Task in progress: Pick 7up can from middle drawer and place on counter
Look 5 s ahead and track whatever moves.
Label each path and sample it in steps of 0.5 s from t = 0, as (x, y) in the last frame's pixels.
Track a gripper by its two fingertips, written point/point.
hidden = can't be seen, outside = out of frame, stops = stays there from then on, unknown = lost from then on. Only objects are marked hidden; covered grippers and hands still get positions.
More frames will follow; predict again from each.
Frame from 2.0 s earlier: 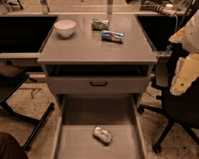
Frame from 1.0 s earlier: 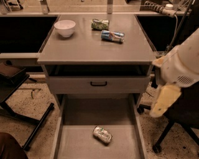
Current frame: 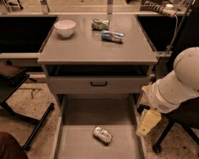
robot gripper with yellow fingers: (139, 134)/(142, 88) (127, 136)/(138, 98) (118, 138)/(132, 106) (115, 140)/(130, 108) (108, 154)/(124, 123) (103, 158)/(120, 130) (102, 156)/(120, 128) (96, 151)/(114, 125) (93, 148)/(111, 124) (91, 145)/(109, 122) (91, 144)/(108, 121)

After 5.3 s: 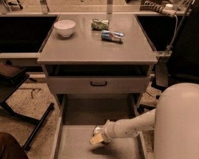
silver 7up can: (103, 134) (103, 134) (103, 134) (103, 134) (103, 134) (103, 134) (103, 134) (102, 135) (99, 138) (98, 130) (98, 114)
robot gripper with yellow fingers: (90, 143)/(108, 121) (93, 140)/(111, 120) (97, 140)/(115, 120) (99, 142)/(118, 121) (99, 145)/(118, 124) (98, 148)/(115, 126) (92, 148)/(109, 125) (92, 146)/(107, 126) (94, 141)/(101, 131) (94, 134)/(101, 124) (93, 117)/(100, 107)

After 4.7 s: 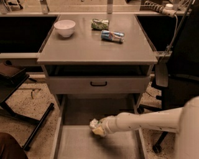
silver 7up can: (98, 128) (98, 106) (100, 97) (103, 92) (105, 88) (105, 73) (105, 58) (100, 48) (96, 38) (94, 39) (93, 42)
robot gripper with yellow fingers: (94, 131)/(100, 121) (93, 109)/(100, 100) (94, 99)/(102, 90) (96, 95)/(104, 85) (99, 91)/(106, 81) (98, 76)/(105, 66) (97, 62)/(104, 51) (92, 52)/(100, 41) (88, 41)/(95, 31) (87, 42)/(94, 32) (86, 45)/(93, 35)

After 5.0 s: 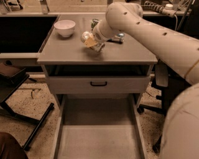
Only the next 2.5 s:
robot gripper with yellow fingers: (86, 45)/(93, 35) (85, 47)/(92, 37) (85, 47)/(92, 37) (85, 47)/(92, 37) (83, 50)/(94, 34) (80, 52)/(96, 31)

